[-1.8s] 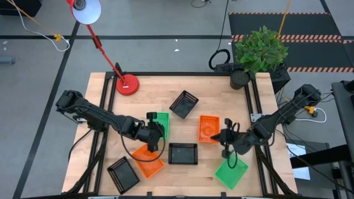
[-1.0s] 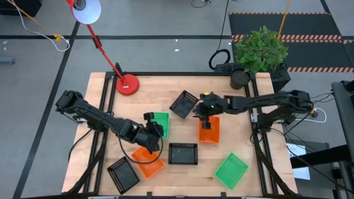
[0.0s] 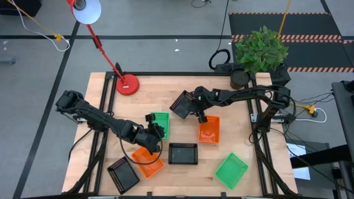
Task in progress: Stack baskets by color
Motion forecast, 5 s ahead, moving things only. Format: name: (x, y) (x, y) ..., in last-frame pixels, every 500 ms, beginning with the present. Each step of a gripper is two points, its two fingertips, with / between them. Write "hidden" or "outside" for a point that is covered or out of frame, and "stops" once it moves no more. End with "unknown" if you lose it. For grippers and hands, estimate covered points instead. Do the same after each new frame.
black plastic basket: (184, 104) (185, 103) (187, 102) (188, 101) (188, 106) (188, 109) (188, 109) (187, 109) (188, 114) (188, 132) (181, 148)
robot's left gripper: (164, 129)/(165, 132) (164, 129)/(165, 132) (164, 129)/(165, 132) (167, 124)/(168, 129) (176, 117)/(178, 127) (181, 112)/(182, 122) (185, 113)/(185, 123) (183, 113)/(183, 117) (183, 119)/(183, 120) (182, 139)/(182, 139) (172, 159)/(172, 160)
robot's right gripper: (189, 114)/(187, 109) (188, 108)/(188, 107) (188, 107)/(188, 107) (189, 104)/(189, 103) (190, 110)/(190, 110) (190, 115)/(190, 115) (188, 116)/(188, 116) (187, 115)/(187, 115) (186, 119)/(186, 116) (198, 142)/(198, 133) (207, 151)/(206, 146)

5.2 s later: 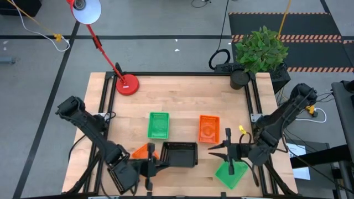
black plastic basket: (178, 154) (182, 161) (184, 158) (184, 155) stops
robot's left gripper: (170, 165)/(170, 165) (174, 172)/(174, 173) (178, 168)/(178, 168) (177, 164)/(177, 164) (177, 162)/(177, 163) (176, 160)/(176, 165) (178, 160)/(178, 166) (177, 150)/(177, 156) (161, 163)/(161, 169) (142, 165)/(142, 170) (139, 161)/(137, 166)
robot's right gripper: (209, 153)/(209, 150) (212, 153)/(212, 151) (212, 152)/(212, 151) (212, 152)/(212, 151) (212, 152)/(212, 151) (212, 152)/(212, 151) (211, 150)/(211, 149) (208, 155)/(208, 154) (204, 164)/(204, 163) stops

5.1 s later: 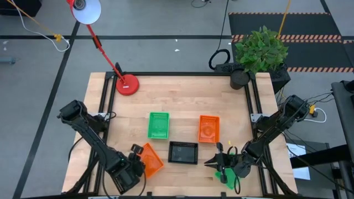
orange plastic basket: (148, 160) (148, 160) (149, 157) (151, 154) (152, 150) (168, 140) (181, 133) (183, 135) (183, 133) (185, 133) (186, 132)
robot's left gripper: (139, 161)/(137, 166) (137, 158)/(134, 162) (137, 158)/(135, 161) (135, 160)/(134, 161) (139, 154)/(139, 155) (159, 136)/(159, 136) (169, 136)/(169, 136) (170, 139)/(169, 139) (171, 134)/(170, 135) (173, 135)/(172, 135) (174, 135)/(173, 136)
robot's right gripper: (204, 165)/(204, 164) (205, 167)/(205, 165) (205, 166)/(205, 165) (205, 167)/(205, 165) (198, 160)/(198, 159) (190, 150)/(191, 147) (193, 155)/(193, 147) (196, 150)/(194, 142) (194, 145)/(192, 140) (196, 143)/(195, 141) (196, 142)/(195, 141)

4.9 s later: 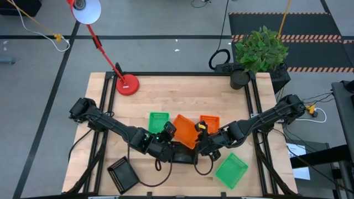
orange plastic basket: (186, 132) (186, 132) (186, 133) (186, 134) (187, 133) (188, 134) (188, 135) (190, 133) (195, 134) (202, 132) (210, 129)
robot's left gripper: (174, 135)/(173, 135) (174, 136)/(173, 136) (174, 136)/(173, 136) (175, 138)/(174, 139) (175, 137)/(175, 137) (175, 138)/(175, 138) (176, 140)/(176, 140) (179, 130)/(177, 135) (174, 126)/(173, 135) (171, 124)/(170, 134) (171, 122)/(172, 131)
robot's right gripper: (196, 142)/(195, 140) (197, 143)/(194, 139) (197, 145)/(195, 141) (198, 145)/(196, 143) (198, 144)/(197, 143) (199, 145)/(197, 143) (198, 144)/(198, 144) (198, 142)/(198, 142) (198, 140)/(198, 140) (208, 142)/(208, 142) (219, 138)/(219, 138)

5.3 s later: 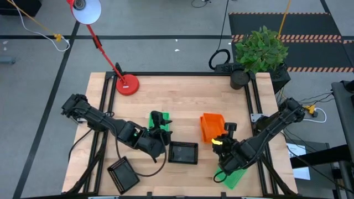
robot's right gripper: (218, 135)/(218, 135) (215, 134)/(215, 134) (213, 132)/(213, 132) (210, 136)/(211, 135) (214, 137)/(216, 132) (228, 126)/(228, 125) (224, 121)/(224, 121) (221, 120)/(221, 120) (223, 125)/(223, 125) (228, 153)/(228, 152) (236, 179)/(236, 176)

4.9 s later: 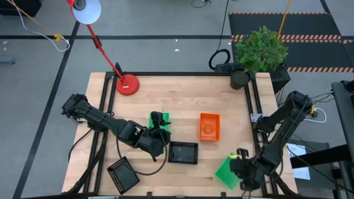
green plastic basket: (231, 171) (232, 170) (233, 170) (227, 169) (216, 168) (205, 167) (197, 168) (189, 168) (188, 169) stops
robot's left gripper: (171, 122)/(170, 132) (171, 123)/(171, 133) (172, 124)/(172, 134) (177, 133)/(175, 143) (176, 145)/(171, 153) (174, 157)/(168, 163) (178, 161)/(172, 165) (180, 166)/(174, 169) (178, 168)/(176, 169) (177, 169)/(177, 169) (177, 165)/(177, 165)
robot's right gripper: (235, 175)/(235, 172) (240, 186)/(239, 181) (238, 182)/(237, 180) (237, 186)/(236, 186) (227, 179)/(227, 179) (214, 173)/(214, 173) (203, 173)/(203, 173) (199, 171)/(199, 171) (199, 171)/(199, 171) (199, 170)/(199, 170) (196, 170)/(192, 164)

